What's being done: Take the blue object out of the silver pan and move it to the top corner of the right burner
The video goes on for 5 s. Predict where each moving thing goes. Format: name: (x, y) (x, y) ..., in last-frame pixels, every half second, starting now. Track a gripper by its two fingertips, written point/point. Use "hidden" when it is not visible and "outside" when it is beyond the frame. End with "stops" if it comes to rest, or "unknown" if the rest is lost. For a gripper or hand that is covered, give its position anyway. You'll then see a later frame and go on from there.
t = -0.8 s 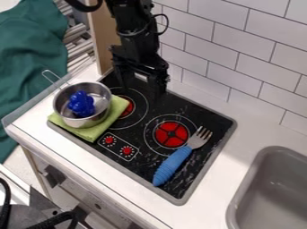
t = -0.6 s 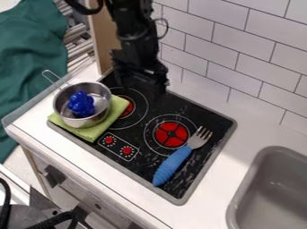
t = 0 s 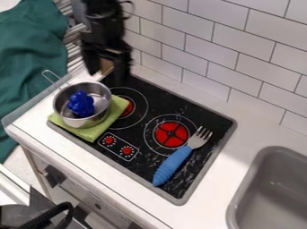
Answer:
blue toy grapes: (81, 104) (81, 104) (81, 104) (81, 104) (79, 95) (91, 76) (127, 74) (164, 90) (190, 99) (202, 101) (203, 109)
black robot gripper: (93, 75)/(121, 85) (57, 84)/(86, 93) (57, 100)/(85, 108) (65, 108)/(94, 112) (66, 99)/(92, 105) (80, 79)/(104, 88) (116, 74)/(139, 85) (154, 89)/(176, 101) (181, 98)/(201, 110) (193, 101)/(212, 113) (185, 103)/(212, 120)

